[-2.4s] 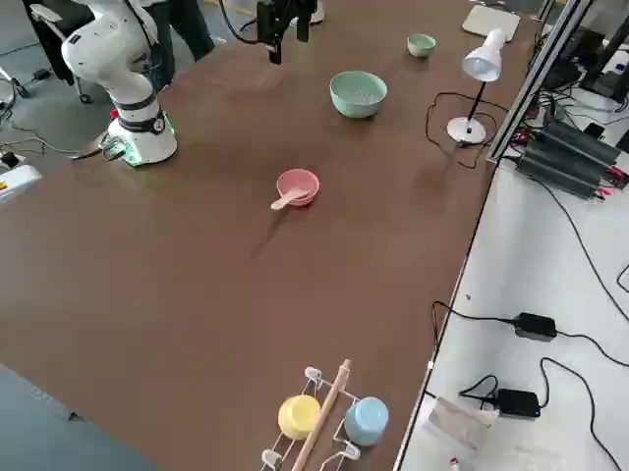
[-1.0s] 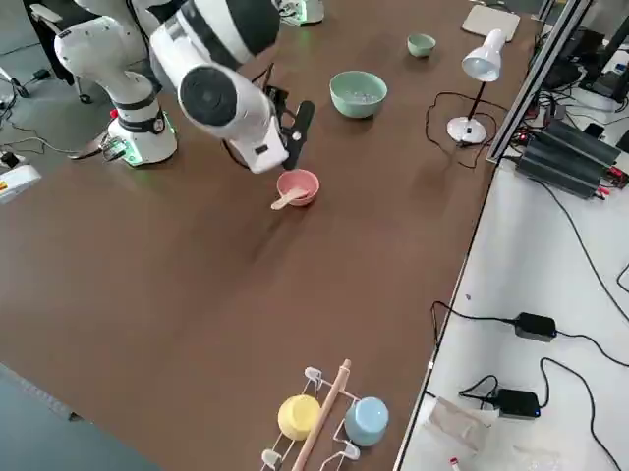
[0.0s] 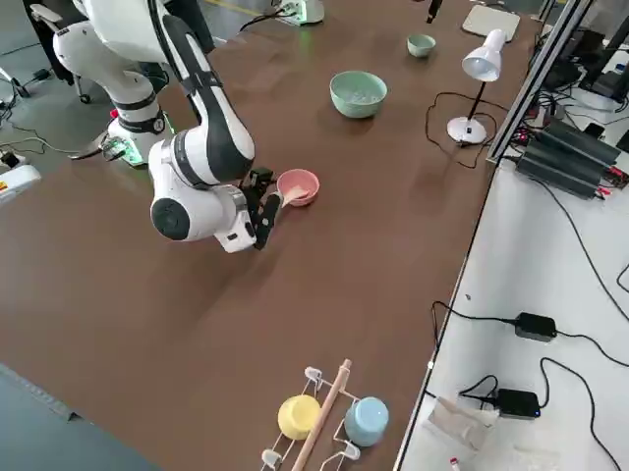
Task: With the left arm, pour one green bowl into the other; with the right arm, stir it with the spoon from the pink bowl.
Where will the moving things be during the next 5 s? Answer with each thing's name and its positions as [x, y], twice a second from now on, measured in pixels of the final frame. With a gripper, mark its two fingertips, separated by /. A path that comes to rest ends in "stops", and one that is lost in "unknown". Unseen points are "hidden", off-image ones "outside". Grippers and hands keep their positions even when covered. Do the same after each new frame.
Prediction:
small green bowl: [422, 45] [422, 45] [422, 45] [424, 45] [428, 35] [432, 26] [433, 16] [424, 13] [415, 22] [405, 30] [397, 37]
robot's left gripper: [429, 21]/[432, 16] [426, 35]/[430, 31] [425, 41]/[428, 38] [426, 41]/[426, 40] [433, 34]/[433, 33] [441, 15]/[441, 15] [434, 10]/[434, 9] outside [409, 4]/[409, 3] [395, 18]/[395, 17] [391, 26]/[390, 25]
robot's right gripper: [263, 215]/[274, 182] [273, 213]/[283, 182] [275, 216]/[282, 186] [271, 220]/[276, 194] [267, 215]/[273, 195] [271, 213]/[276, 194] [273, 211]/[277, 196] [275, 209]/[279, 197] [276, 209]/[279, 199] [276, 207]/[278, 202] [277, 201]/[278, 200]

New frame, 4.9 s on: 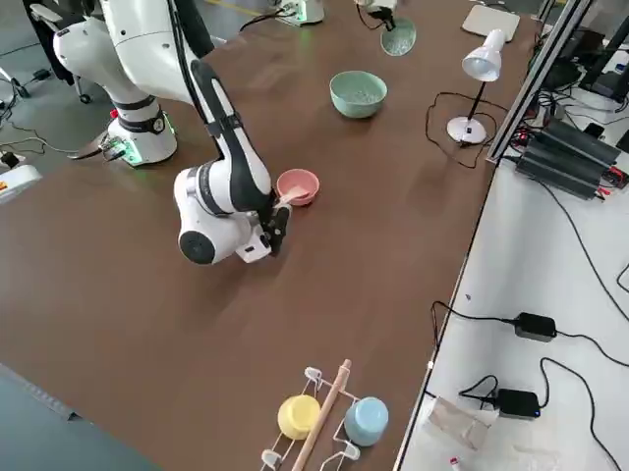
small green bowl: [398, 36] [395, 39] [391, 42] [388, 43] [385, 43] [381, 43] [383, 38] [388, 34] [396, 31] [404, 27] [412, 16]
pale pink spoon: [290, 197] [290, 189] [289, 181] [291, 174] [295, 169] [300, 163] [300, 162] [304, 151] [313, 127] [322, 103] [331, 84]
robot's left gripper: [394, 25]/[393, 24] [377, 34]/[376, 33] [382, 35]/[381, 34] [378, 39]/[377, 39] [373, 35]/[372, 34] [375, 35]/[374, 35] [375, 31]/[374, 30] [377, 23]/[376, 23] [372, 17]/[371, 17] [391, 24]/[390, 23] [399, 12]/[398, 12]
robot's right gripper: [277, 203]/[277, 201] [277, 196]/[278, 194] [276, 189]/[276, 187] [286, 163]/[287, 161] [289, 152]/[289, 150] [289, 152]/[289, 150] [289, 153]/[290, 151] [293, 142]/[294, 140] [303, 111]/[305, 109] [315, 91]/[316, 89] [330, 65]/[332, 64]

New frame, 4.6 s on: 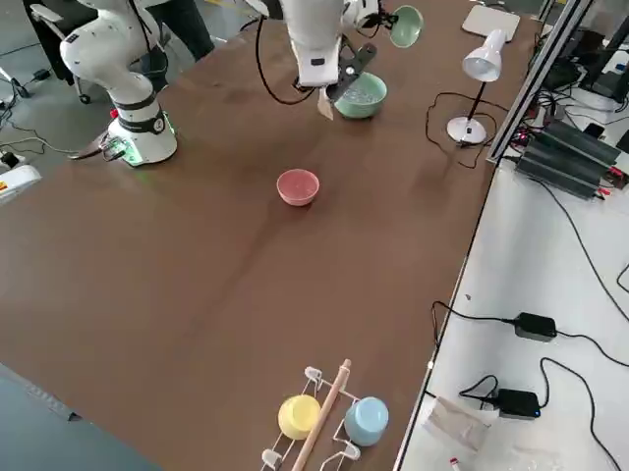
small green bowl: [406, 27] [414, 14] [423, 7] [437, 2] hidden hidden hidden [428, 26] [418, 36] [416, 43] [414, 45]
pale pink spoon: [324, 98] [333, 80] [341, 63] [346, 47] [351, 41] [355, 46] [355, 60] [356, 72] [356, 77] [364, 76] [365, 77]
robot's left gripper: [396, 20]/[395, 19] [401, 8]/[400, 7] outside outside outside outside [441, 4]/[441, 4] [424, 18]/[424, 18] [414, 29]/[413, 29] [411, 37]/[411, 37] [416, 35]/[413, 32]
robot's right gripper: [318, 86]/[320, 84] [331, 61]/[333, 59] [342, 40]/[344, 39] [347, 21]/[348, 20] [350, 10]/[351, 9] [354, 24]/[355, 23] [355, 38]/[356, 37] [355, 56]/[356, 56] [355, 61]/[356, 60] [362, 57]/[363, 56] [368, 63]/[370, 63]

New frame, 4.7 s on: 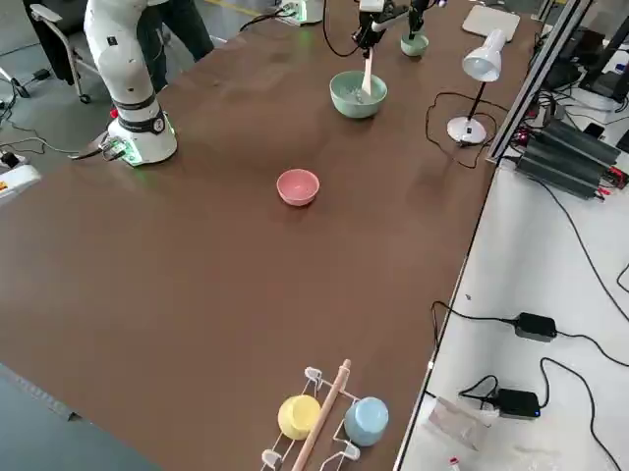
pale pink spoon: [368, 76] [364, 78] [360, 80] [366, 79] [374, 78] [369, 75] [363, 61] [355, 63] [342, 81] [326, 99] [311, 115]
robot's left gripper: [411, 38]/[411, 37] [422, 27]/[417, 22] outside outside outside outside outside outside outside outside outside
robot's right gripper: [367, 57]/[368, 56] [366, 67]/[367, 66] [362, 67]/[363, 67] [365, 56]/[366, 56] [374, 58]/[376, 57] [369, 63]/[370, 63] [364, 28]/[365, 28] [364, 37]/[365, 36] [346, 58]/[347, 57] [323, 78]/[324, 77] [309, 101]/[310, 99]

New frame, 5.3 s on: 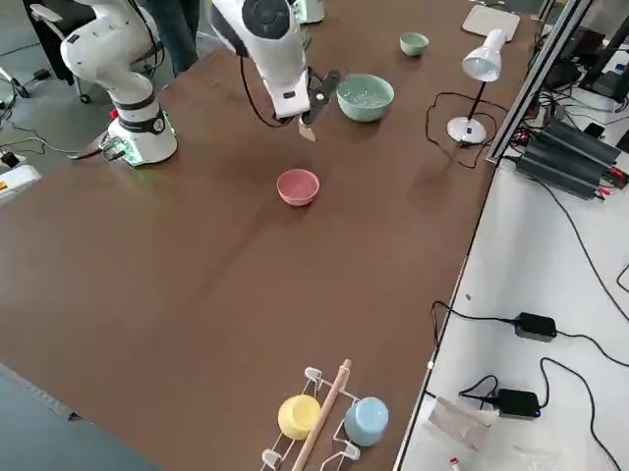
pale pink spoon: [304, 124] [292, 141] [288, 153] [291, 162] [291, 169] [288, 175] [286, 181] [287, 185] [287, 190] [287, 193] [288, 197]
robot's right gripper: [297, 114]/[298, 112] [278, 135]/[279, 133] [276, 148]/[277, 146] [275, 161]/[275, 159] [271, 170]/[272, 168] [272, 177]/[272, 175] [269, 182]/[270, 181] [270, 185]/[270, 183] [271, 190]/[274, 181] [271, 196]/[277, 176] [271, 201]/[279, 177]

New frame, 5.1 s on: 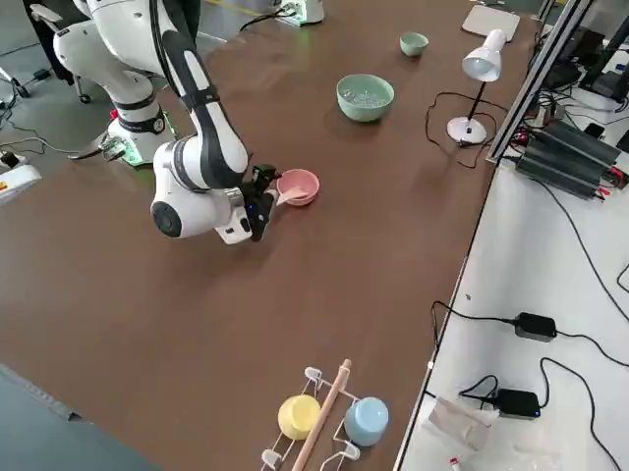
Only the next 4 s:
robot's right gripper: [271, 202]/[279, 177] [272, 205]/[281, 176] [273, 209]/[286, 180] [264, 213]/[281, 181] [283, 132]/[307, 101] [308, 56]/[336, 34] [304, 60]/[329, 41] [282, 57]/[308, 37] [282, 41]/[309, 22]

